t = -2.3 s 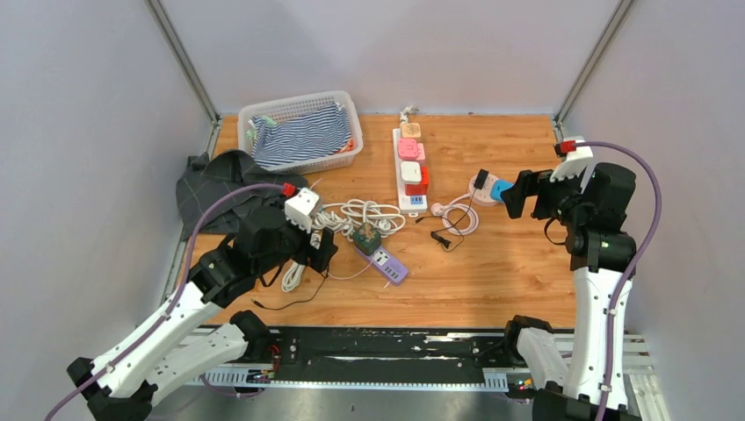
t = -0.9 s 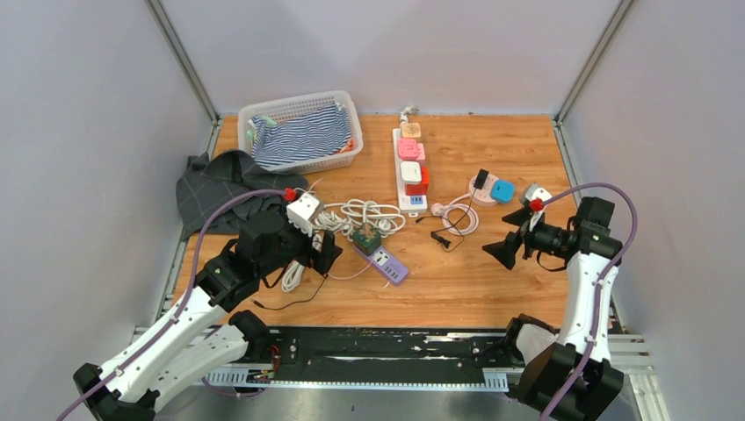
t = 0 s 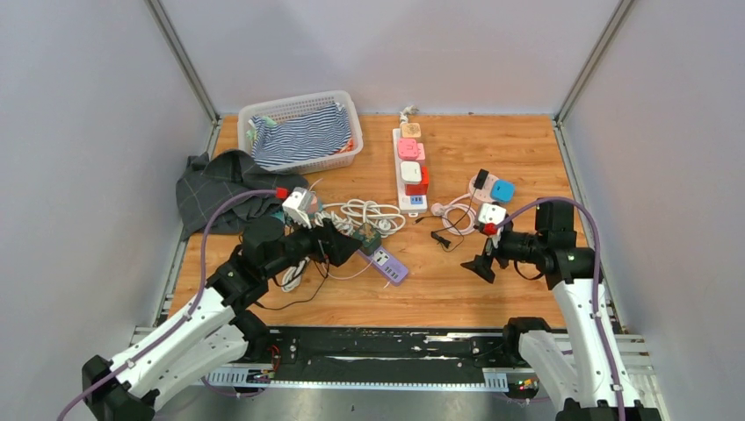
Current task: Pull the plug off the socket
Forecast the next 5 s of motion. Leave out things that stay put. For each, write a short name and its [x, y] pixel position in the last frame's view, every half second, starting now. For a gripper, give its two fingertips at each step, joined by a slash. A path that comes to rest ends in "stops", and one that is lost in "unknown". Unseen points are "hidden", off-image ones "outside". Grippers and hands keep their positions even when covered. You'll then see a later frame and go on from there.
purple power strip: [383, 262] [383, 262] [383, 262] [383, 262] [387, 261] [400, 267] [412, 268] stops
dark green cube plug: [367, 240] [367, 240] hidden hidden hidden hidden [393, 246] [397, 244] [395, 246] stops
robot's left gripper: [338, 233]/[362, 241] [342, 219]/[371, 233] [349, 221]/[377, 239] [359, 229]/[382, 244] [364, 233]/[381, 244] [378, 243]/[394, 253] [384, 241]/[399, 252] [389, 234]/[404, 245] [388, 238]/[402, 251] stops
robot's right gripper: [461, 263]/[473, 228] [456, 268]/[465, 233] [459, 266]/[469, 232] [459, 266]/[470, 232] [458, 266]/[469, 233] [439, 275]/[446, 245] [421, 271]/[430, 257] [410, 272]/[415, 266] stops

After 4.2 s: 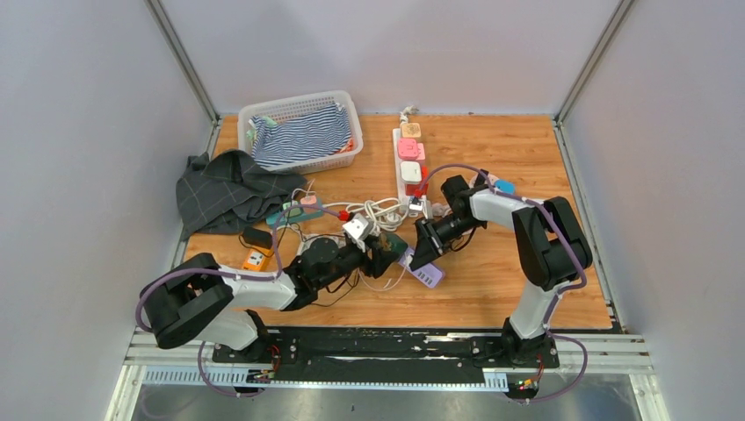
purple power strip: [419, 266] [417, 266] [415, 265] [414, 264] [420, 264] [435, 252] [449, 235] [466, 222] [465, 185] [528, 156] [544, 148]
dark green cube plug: [393, 247] [391, 247] [388, 247] [380, 244] [370, 252] [364, 255] [363, 257] [363, 259] [363, 260] [370, 241] [405, 212]
robot's left gripper: [384, 239]/[398, 252] [384, 238]/[399, 250] [380, 239]/[396, 248] [368, 232]/[386, 239] [364, 244]/[379, 254] [355, 247]/[369, 258] [354, 250]/[367, 261] [355, 251]/[367, 262] [356, 252]/[368, 264] [359, 235]/[373, 249] [400, 193]/[415, 210]
robot's right gripper: [412, 268]/[415, 267] [411, 268]/[414, 267] [410, 268]/[413, 266] [410, 269]/[412, 267] [415, 271]/[419, 268] [437, 258]/[440, 250] [448, 242]/[452, 233] [464, 228]/[470, 219] [462, 194]/[469, 184] [512, 159]/[523, 152] [544, 152]/[555, 151]

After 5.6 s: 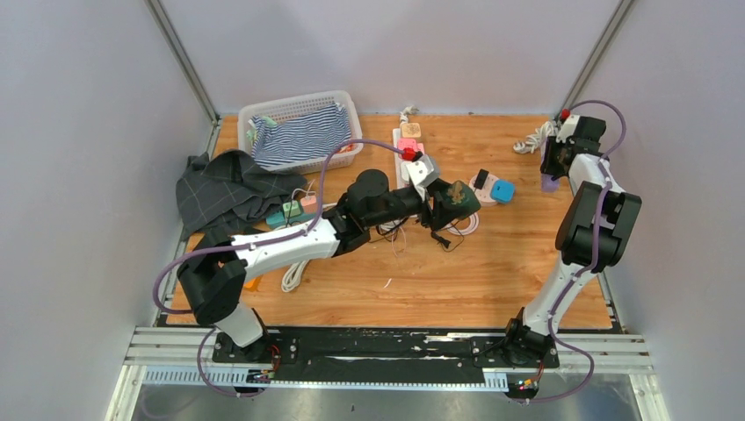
purple power strip: [549, 166] [546, 182] [543, 199] stops
dark green cube plug: [461, 200] [458, 214] [459, 218] [462, 224] [461, 216] [460, 208] [465, 217] [467, 218] [467, 218] [468, 219] [479, 219]
robot's left gripper: [457, 190]/[467, 209] [452, 204]/[462, 222] [454, 211]/[464, 228] [459, 217]/[468, 234] [455, 210]/[468, 221] [449, 203]/[465, 206] [454, 213]/[470, 215] [456, 214]/[472, 217] [455, 212]/[471, 214] [452, 209]/[478, 213] [444, 200]/[471, 206]
robot's right gripper: [542, 167]/[552, 168] [538, 183]/[548, 184] [520, 205]/[549, 203] [526, 200]/[559, 193] [484, 231]/[503, 199] [475, 236]/[489, 200] [464, 235]/[476, 200] [458, 235]/[467, 205] [459, 230]/[465, 208] [460, 234]/[466, 212] [477, 232]/[486, 213]

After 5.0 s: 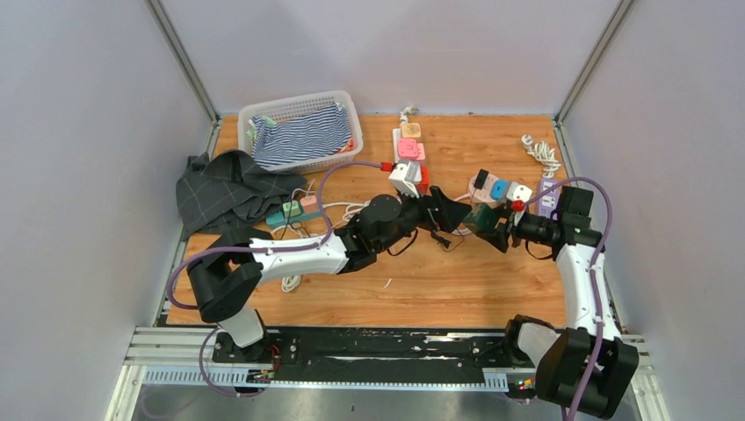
dark green cube plug: [480, 219] [506, 198] [528, 167] [529, 169] [528, 173] stops
robot's left gripper: [444, 200]/[470, 205] [440, 198]/[467, 204] [442, 196]/[468, 205] [442, 195]/[469, 205] [442, 196]/[469, 206] [443, 199]/[470, 209] [444, 200]/[471, 211] [446, 201]/[472, 213] [450, 203]/[474, 225] [459, 203]/[479, 228] [452, 209]/[475, 235]
robot's right gripper: [477, 232]/[487, 212] [500, 207]/[517, 196] [523, 169]/[543, 167] [525, 174]/[545, 174] [518, 178]/[537, 178] [517, 181]/[537, 181] [515, 180]/[540, 180] [518, 181]/[547, 178] [502, 209]/[532, 191] [498, 218]/[525, 196] [496, 221]/[522, 200]

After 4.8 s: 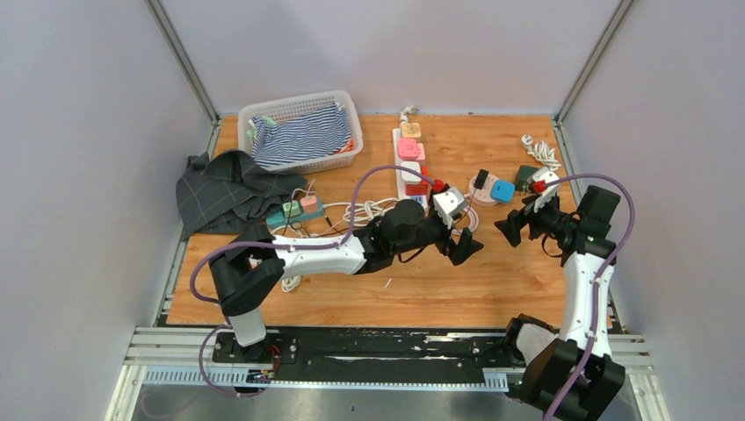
robot's left gripper: [462, 215]/[483, 243] [419, 190]/[447, 213] [373, 179]/[404, 196] [310, 171]/[345, 174] [331, 182]/[361, 192] [334, 172]/[363, 189] [325, 202]/[346, 228] [333, 211]/[346, 242] [264, 208]/[300, 207] [238, 245]/[263, 221] [224, 245]/[248, 222]
robot's right gripper: [496, 222]/[522, 200] [496, 222]/[521, 200] [496, 223]/[521, 201] [497, 223]/[522, 203] [493, 224]/[517, 202] [478, 236]/[495, 208] [471, 243]/[484, 212] [469, 246]/[480, 216] stops

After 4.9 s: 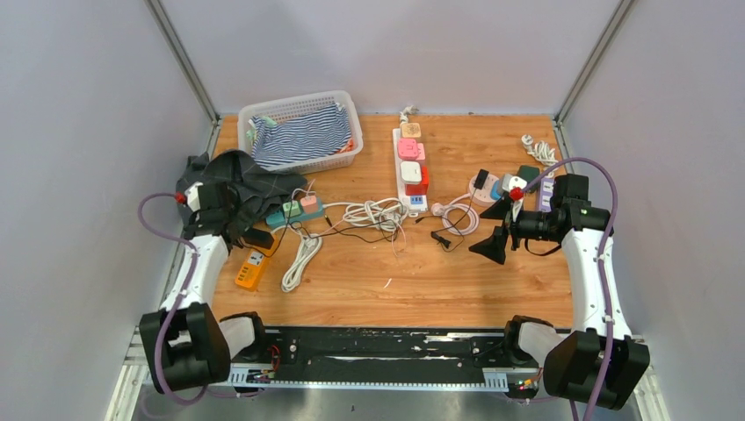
orange power strip: [257, 262] [256, 278] [282, 284] [303, 280] [315, 278] [315, 278] [315, 278] [335, 278] [363, 276] stops
black power adapter: [257, 238] [258, 255] [288, 260] [312, 258] [327, 256] [327, 256] [327, 256] [351, 261] [380, 256] stops
bundled white cord: [300, 262] [308, 265] [339, 275] [359, 286] [371, 292] [371, 292] [374, 293] [410, 297] [432, 287] stops
robot's left gripper: [221, 243]/[246, 219] [239, 266]/[256, 244] [278, 267]/[294, 249] [317, 265]/[337, 252] [310, 246]/[337, 239] [285, 239]/[316, 235] [277, 243]/[307, 236] [277, 237]/[310, 231] [290, 247]/[324, 243] [300, 253]/[333, 260] [295, 240]/[326, 255]
robot's right gripper: [469, 247]/[479, 216] [469, 248]/[479, 217] [469, 248]/[478, 217] [453, 266]/[452, 230] [418, 309]/[393, 281] [380, 299]/[361, 280] [380, 299]/[373, 292] [421, 300]/[415, 292] [442, 296]/[437, 287] [430, 294]/[426, 285] [432, 291]/[429, 282]

